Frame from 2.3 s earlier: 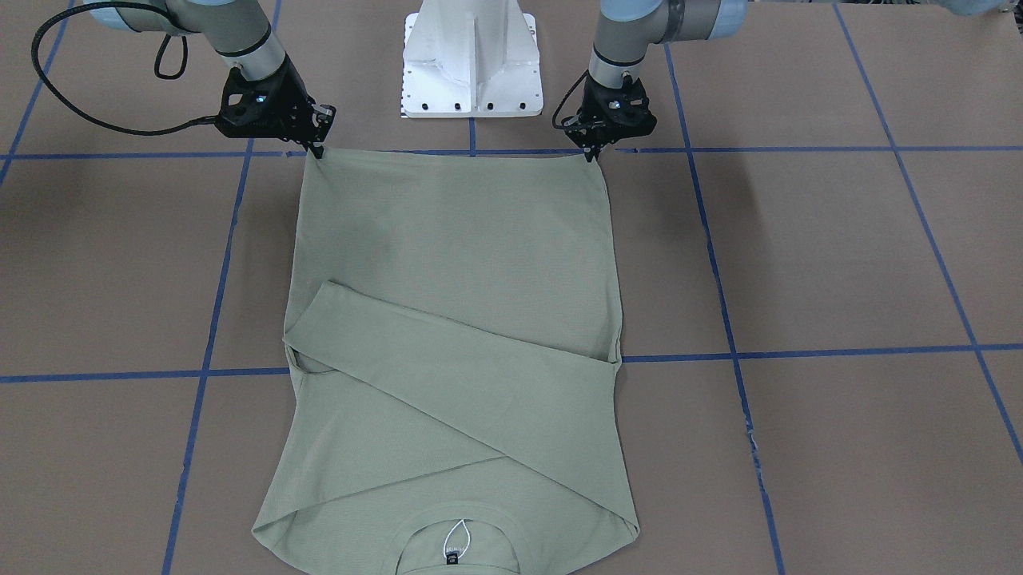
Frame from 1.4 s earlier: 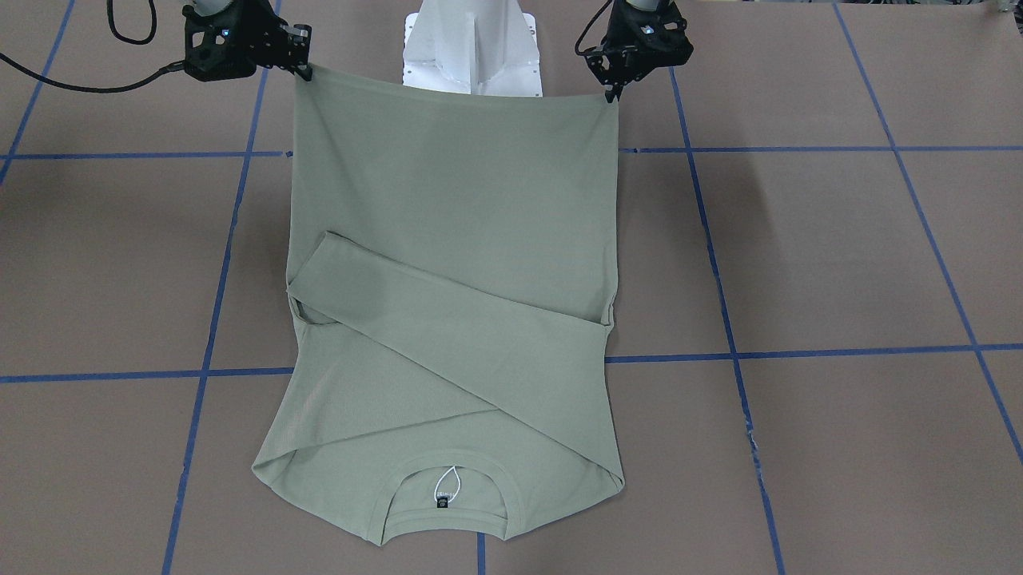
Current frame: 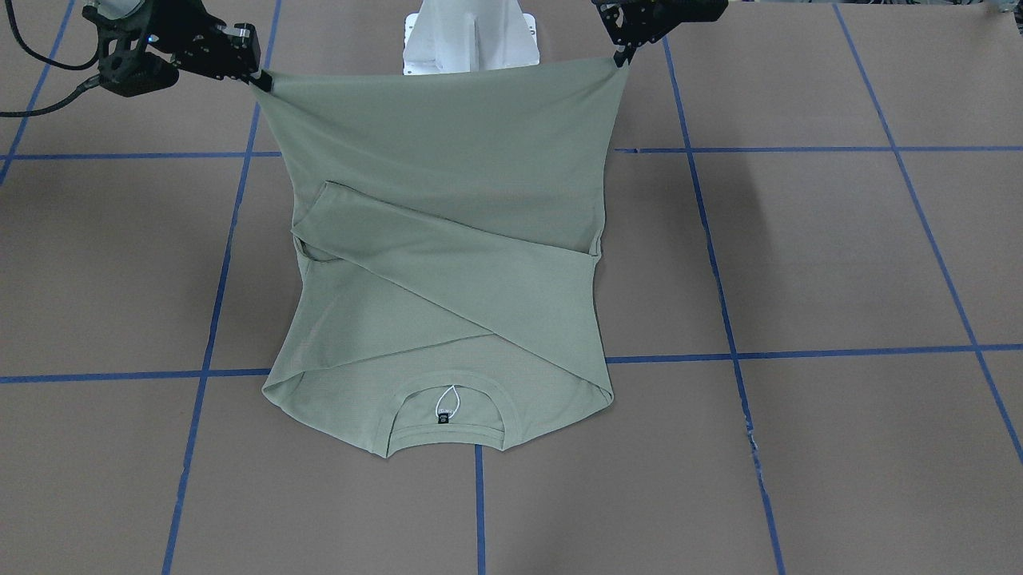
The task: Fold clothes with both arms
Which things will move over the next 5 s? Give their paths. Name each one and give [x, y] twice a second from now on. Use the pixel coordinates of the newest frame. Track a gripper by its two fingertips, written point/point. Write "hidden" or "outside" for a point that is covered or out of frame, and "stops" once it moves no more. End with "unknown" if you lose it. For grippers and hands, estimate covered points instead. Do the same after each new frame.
green long-sleeved shirt: [446, 248] [443, 289] [442, 317] [442, 330] stops
robot's left gripper: [622, 68]/[620, 69] [629, 150]/[627, 151] [642, 241]/[639, 242] [633, 313]/[631, 314] [635, 362]/[633, 363] [636, 373]/[634, 374] [630, 381]/[628, 381] [622, 379]/[614, 382] [640, 367]/[599, 385] [643, 361]/[596, 380] [647, 350]/[601, 368]
robot's right gripper: [269, 90]/[267, 91] [254, 165]/[252, 166] [254, 245]/[251, 245] [257, 325]/[255, 324] [254, 369]/[252, 368] [254, 382]/[252, 381] [259, 386]/[257, 385] [272, 385]/[258, 379] [283, 380]/[230, 362] [324, 293]/[271, 283] [328, 263]/[278, 253]

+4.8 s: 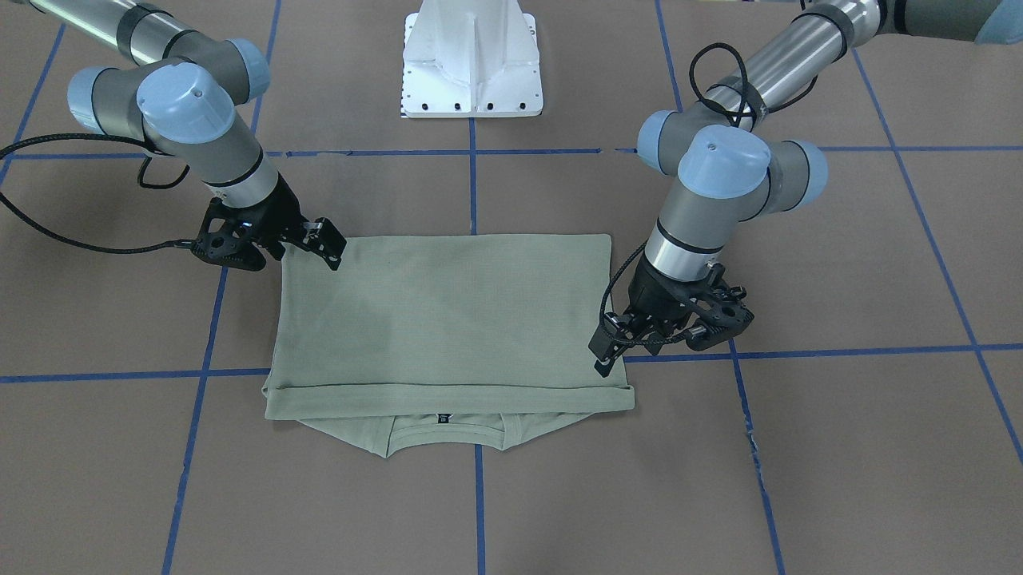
green long-sleeved shirt: [444, 334] [444, 334] [444, 333] [435, 322] [426, 311] [415, 293] [401, 262] [386, 232] [380, 220] stops
robot's left gripper: [647, 353]/[601, 372] [645, 348]/[598, 366] [642, 346]/[596, 363] [641, 341]/[594, 359] [639, 340]/[591, 357] [640, 335]/[591, 352] [634, 321]/[585, 337] [620, 303]/[569, 317] [580, 258]/[531, 268] [552, 211]/[510, 227] [558, 208]/[519, 227]
robot's right gripper: [336, 267]/[284, 258] [319, 262]/[269, 251] [321, 259]/[274, 248] [312, 257]/[292, 252] [300, 238]/[298, 238] [305, 167]/[303, 167] [324, 93]/[322, 93] [347, 60]/[322, 59] [347, 84]/[300, 81] [337, 116]/[290, 113] [336, 125]/[289, 122]

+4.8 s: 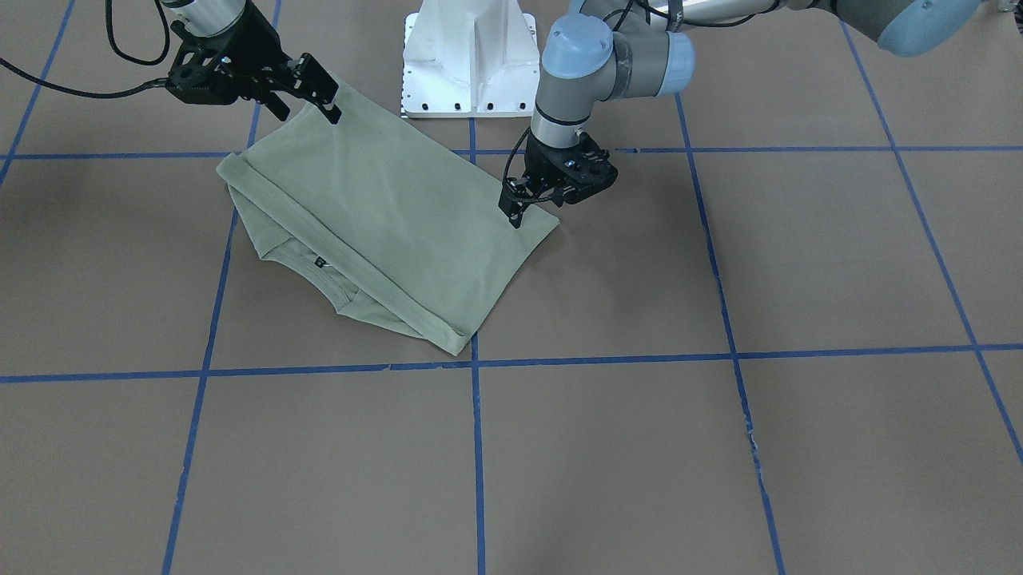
green long-sleeved shirt: [380, 220] [380, 220] [380, 220] [380, 220] [380, 220] [397, 237] [417, 261] [439, 299] [455, 328] [457, 338] [459, 348]
robot's left gripper: [555, 206]/[515, 224] [560, 213]/[523, 231] [560, 217]/[527, 235] [554, 222]/[530, 234] [542, 229]/[541, 229] [556, 256]/[554, 257] [576, 316]/[574, 317] [595, 381]/[594, 382] [585, 444]/[583, 445] [551, 484]/[549, 485] [589, 495]/[543, 502]
robot's right gripper: [337, 121]/[290, 118] [336, 129]/[289, 126] [339, 130]/[291, 127] [336, 132]/[289, 128] [333, 133]/[285, 130] [328, 136]/[281, 132] [322, 140]/[275, 136] [317, 144]/[270, 140] [314, 146]/[267, 141] stops

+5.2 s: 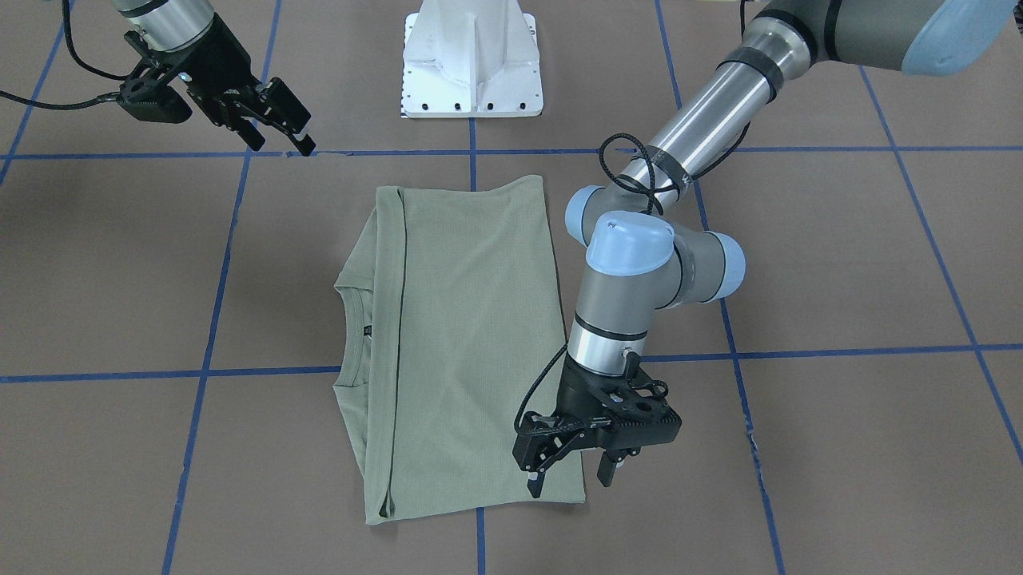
robot's left gripper: [599, 483]/[535, 491] [606, 452]/[546, 458] [606, 432]/[549, 438] [629, 387]/[572, 390] [679, 311]/[616, 308] [707, 260]/[646, 253] [706, 254]/[645, 246] [704, 249]/[644, 241] [702, 247]/[642, 238] stops
robot's right gripper: [310, 153]/[264, 148] [306, 154]/[260, 149] [308, 154]/[261, 150] [320, 172]/[269, 167] [386, 195]/[328, 191] [418, 226]/[360, 223] [427, 228]/[372, 226] [414, 213]/[361, 211] [405, 207]/[352, 205] stops

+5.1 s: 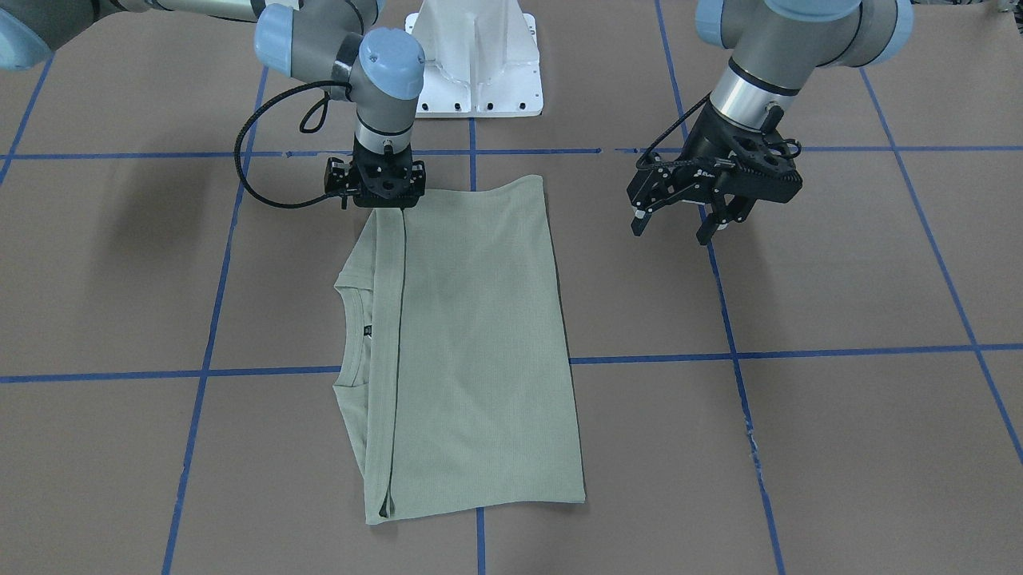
robot's right gripper: [399, 207]/[347, 206] [373, 214]/[319, 212] [349, 216]/[293, 215] [393, 232]/[337, 237] [407, 238]/[353, 244] [404, 233]/[351, 238] [396, 237]/[343, 241] [384, 241]/[331, 244] [350, 244]/[294, 246] [343, 241]/[286, 244] [387, 270]/[329, 275]

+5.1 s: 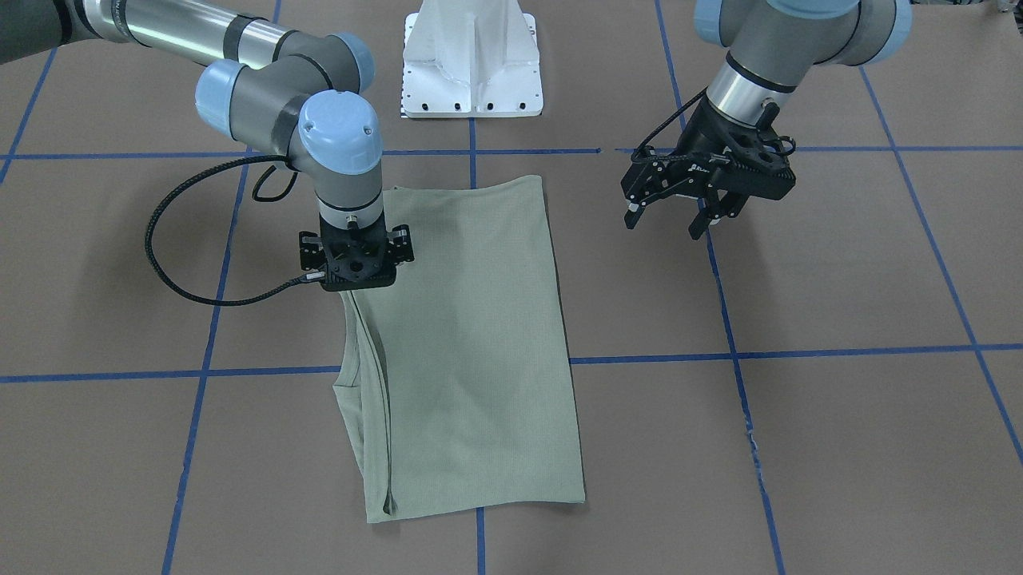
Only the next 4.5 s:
robot's left gripper: [689, 237]/[630, 226] [688, 237]/[629, 225] [682, 233]/[622, 220] [680, 232]/[620, 218] [675, 232]/[614, 218] [669, 230]/[609, 217] [620, 206]/[566, 201] [578, 181]/[530, 184] [561, 184]/[518, 195] [546, 183]/[506, 197]
robot's right gripper: [390, 272]/[331, 278] [394, 321]/[336, 330] [381, 353]/[322, 362] [367, 365]/[306, 375] [339, 374]/[276, 384] [344, 374]/[280, 385] [370, 331]/[305, 344] [368, 272]/[302, 283] [356, 252]/[291, 260] [344, 244]/[279, 252]

